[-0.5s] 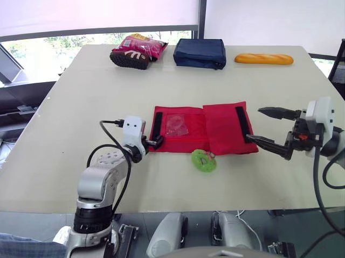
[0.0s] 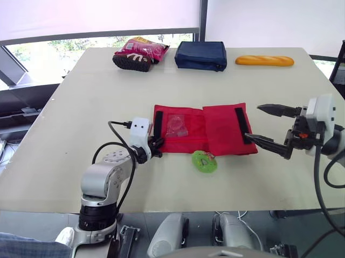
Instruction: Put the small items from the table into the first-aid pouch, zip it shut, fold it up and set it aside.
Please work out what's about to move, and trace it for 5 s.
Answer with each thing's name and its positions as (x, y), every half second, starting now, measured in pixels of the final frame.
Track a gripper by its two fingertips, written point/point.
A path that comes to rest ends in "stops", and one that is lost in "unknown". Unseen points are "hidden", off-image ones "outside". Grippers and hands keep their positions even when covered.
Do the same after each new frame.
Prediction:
red first-aid pouch: (203, 130) (196, 133) (189, 136) (187, 135) (197, 132) (208, 135) (212, 137) (213, 138) stops
green kiwi keychain: (204, 162) (202, 167) (199, 173) (197, 176) (196, 178) (197, 181) (199, 182) stops
left gripper: (164, 140)/(162, 155) (156, 136)/(155, 146) (148, 132)/(148, 137) (150, 123)/(150, 125) (179, 122)/(179, 124) (212, 134)/(212, 136) (224, 133)/(224, 135) (225, 135)/(227, 140) (226, 138)/(232, 147) (223, 136)/(231, 153) (224, 138)/(230, 155)
right gripper: (257, 107)/(245, 134) (243, 115)/(235, 133) (229, 124)/(226, 132) (217, 132)/(217, 135) (212, 138)/(212, 140) (213, 138)/(213, 140) (217, 139)/(217, 141) (234, 134)/(234, 136) (252, 126)/(252, 128) (246, 121)/(246, 123) (226, 119)/(226, 121)

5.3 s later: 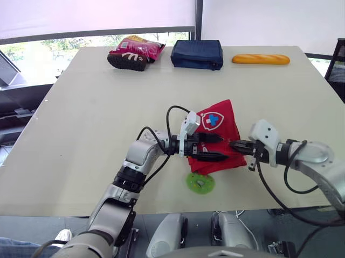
red first-aid pouch: (216, 138) (214, 139) (212, 137) (211, 138) (210, 140) (209, 140) (206, 136) (268, 87) (279, 90) (289, 93) (298, 95)
green kiwi keychain: (201, 183) (199, 182) (199, 183) (199, 183) (198, 180) (199, 180) (198, 180) (226, 99) (235, 97) (244, 95) (251, 93)
left gripper: (224, 139)/(229, 157) (206, 131)/(208, 154) (186, 123)/(186, 150) (180, 115)/(181, 144) (178, 112)/(179, 141) (174, 111)/(176, 140) (173, 108)/(175, 137) (167, 93)/(174, 123) (156, 115)/(166, 139) (144, 136)/(158, 155) (135, 154)/(151, 168)
right gripper: (229, 143)/(229, 145) (226, 146)/(226, 149) (230, 131)/(230, 133) (222, 118)/(222, 120) (224, 119)/(220, 123) (232, 129)/(223, 139) (220, 137)/(218, 138) (275, 91)/(273, 94) (281, 112)/(273, 118) (287, 132)/(273, 143) (292, 148)/(273, 163)

